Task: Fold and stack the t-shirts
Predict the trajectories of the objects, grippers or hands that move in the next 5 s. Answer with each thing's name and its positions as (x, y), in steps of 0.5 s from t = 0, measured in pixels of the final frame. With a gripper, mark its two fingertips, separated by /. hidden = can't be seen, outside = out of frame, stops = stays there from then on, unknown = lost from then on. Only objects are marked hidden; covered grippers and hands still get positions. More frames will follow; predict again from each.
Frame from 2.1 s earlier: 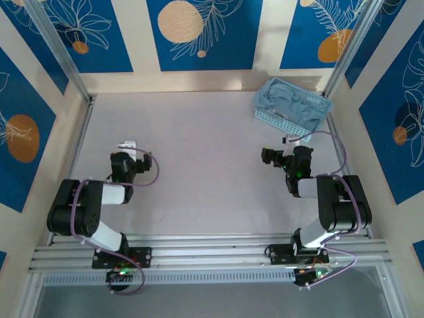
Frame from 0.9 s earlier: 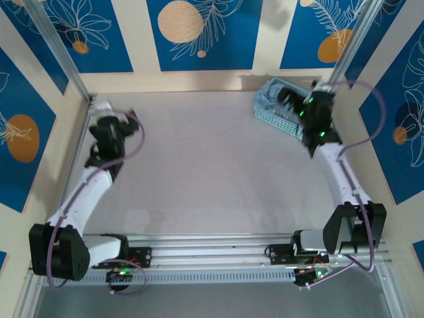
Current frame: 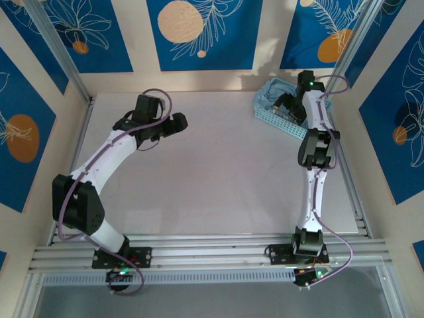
light blue t-shirt: (288, 106) (286, 105) (265, 83) (237, 83) (193, 154) (197, 156) stops
robot's left gripper: (165, 131)/(183, 123) (163, 134)/(182, 127) (161, 133)/(179, 126) (139, 131)/(159, 124) (129, 144)/(150, 135) (155, 156)/(172, 149) (200, 148)/(216, 140) (213, 154)/(224, 142) (206, 140)/(206, 140) (202, 135)/(210, 129) (209, 151)/(225, 144)
robot's right gripper: (277, 108)/(293, 120) (281, 121)/(282, 122) (289, 66)/(290, 67) (227, 44)/(228, 44) (211, 123)/(225, 128) (258, 130)/(266, 136) (268, 118)/(276, 125) (271, 113)/(277, 119) (265, 109)/(274, 117) (234, 151)/(245, 159) (243, 157)/(243, 157)

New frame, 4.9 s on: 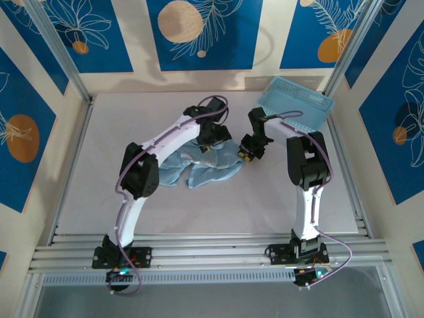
light blue t-shirt: (197, 156) (197, 154) (198, 151) (200, 145) (202, 139) (202, 138) (202, 138) (199, 138) stops
robot's left gripper: (210, 148)/(225, 141) (213, 136)/(217, 133) (217, 109)/(217, 109) (197, 30)/(197, 30) (143, 93)/(154, 83) (150, 168)/(163, 160) (185, 189)/(195, 183) (165, 181)/(168, 179) (146, 175)/(158, 164) (163, 156)/(173, 147) (166, 165)/(175, 160)
robot's right gripper: (242, 156)/(244, 158) (243, 151)/(243, 152) (261, 109)/(262, 110) (282, 52)/(282, 52) (169, 148)/(176, 148) (227, 130)/(235, 135) (249, 146)/(257, 152) (256, 154)/(264, 160) (259, 156)/(268, 162) stops

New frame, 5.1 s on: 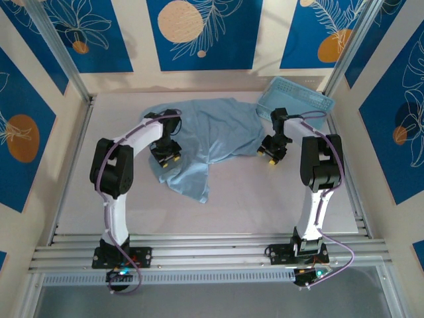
light blue t-shirt: (198, 140) (198, 140) (197, 140) (187, 146) (183, 148) (182, 150) (185, 151) (188, 151) (189, 150) (194, 155) (199, 160)
robot's left gripper: (166, 165)/(174, 161) (169, 160)/(169, 160) (147, 155)/(147, 155) (123, 164)/(123, 164) (113, 164)/(114, 164) (116, 162)/(116, 162) (114, 159)/(114, 159) (108, 156)/(109, 156) (115, 138)/(115, 138) (100, 118)/(100, 118) (102, 145)/(102, 145)
robot's right gripper: (262, 155)/(270, 161) (265, 155)/(268, 157) (268, 154)/(268, 154) (269, 157)/(269, 157) (266, 157)/(268, 158) (247, 158)/(253, 160) (261, 148)/(262, 148) (274, 160)/(275, 160) (266, 139)/(267, 139) (277, 109)/(278, 109) (287, 130)/(288, 130)

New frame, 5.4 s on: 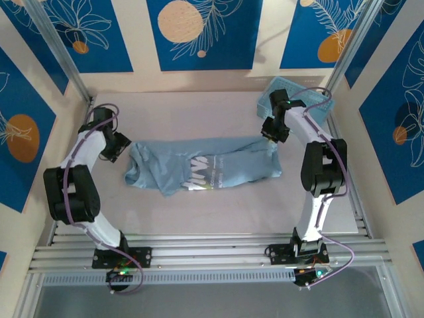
light blue t-shirt: (203, 164) (203, 164) (203, 164) (203, 165) (203, 165) (202, 165) (202, 165) (202, 165) (201, 164) (200, 142) (168, 132)
robot's left gripper: (118, 156)/(127, 146) (155, 199)/(164, 190) (165, 197)/(167, 195) (161, 166)/(161, 166) (143, 151)/(143, 150) (138, 142)/(138, 142) (141, 140)/(141, 140) (141, 140)/(141, 140) (141, 132)/(141, 132) (114, 93)/(114, 93) (38, 93)/(38, 93)
robot's right gripper: (268, 137)/(271, 138) (261, 152)/(272, 158) (258, 155)/(268, 160) (270, 154)/(279, 160) (279, 153)/(286, 161) (276, 152)/(280, 160) (274, 154)/(278, 162) (275, 156)/(275, 157) (278, 133)/(279, 134) (281, 97)/(281, 98) (296, 94)/(296, 94)

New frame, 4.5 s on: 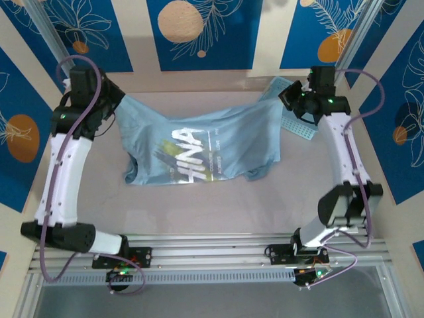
light blue t-shirt: (200, 142) (168, 132) (166, 96) (163, 60) (165, 98) (168, 135) (174, 141) (179, 146) stops
robot's left gripper: (114, 93)/(114, 92) (38, 92)/(38, 92) (101, 69)/(101, 69) (49, 11)/(49, 11) (116, 154)/(116, 154) (144, 200)/(144, 200) (129, 202)/(129, 202) (124, 214)/(124, 214) (118, 214)/(124, 203) (123, 227)/(133, 213) (126, 219)/(131, 206)
robot's right gripper: (281, 97)/(281, 97) (296, 94)/(296, 94) (256, 67)/(256, 68) (280, 13)/(280, 13) (252, 112)/(252, 113) (250, 158)/(251, 158) (261, 158)/(261, 158) (268, 172)/(269, 172) (268, 163)/(276, 168) (265, 177)/(273, 184) (265, 173)/(272, 181)

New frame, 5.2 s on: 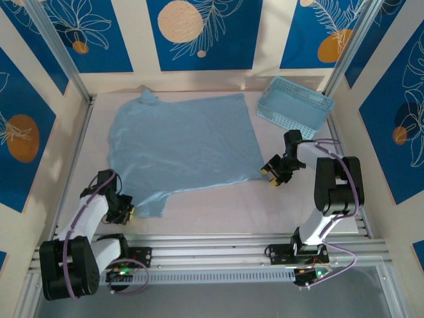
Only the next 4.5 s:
light blue t-shirt: (180, 147) (180, 147) (181, 155) (183, 161) (185, 151) stops
robot's left gripper: (130, 216)/(131, 213) (125, 197)/(125, 197) (121, 216)/(121, 216) (118, 191)/(118, 191) (119, 159)/(119, 159) (120, 150)/(120, 150) (118, 148)/(121, 146) (107, 183)/(120, 173) (113, 194)/(119, 186) (115, 188)/(115, 188)
robot's right gripper: (264, 173)/(271, 181) (265, 176)/(266, 176) (272, 178)/(272, 179) (271, 180)/(271, 180) (265, 160)/(266, 161) (262, 151)/(263, 152) (258, 146)/(262, 149) (258, 157)/(270, 166) (258, 169)/(269, 177) (265, 171)/(266, 171)

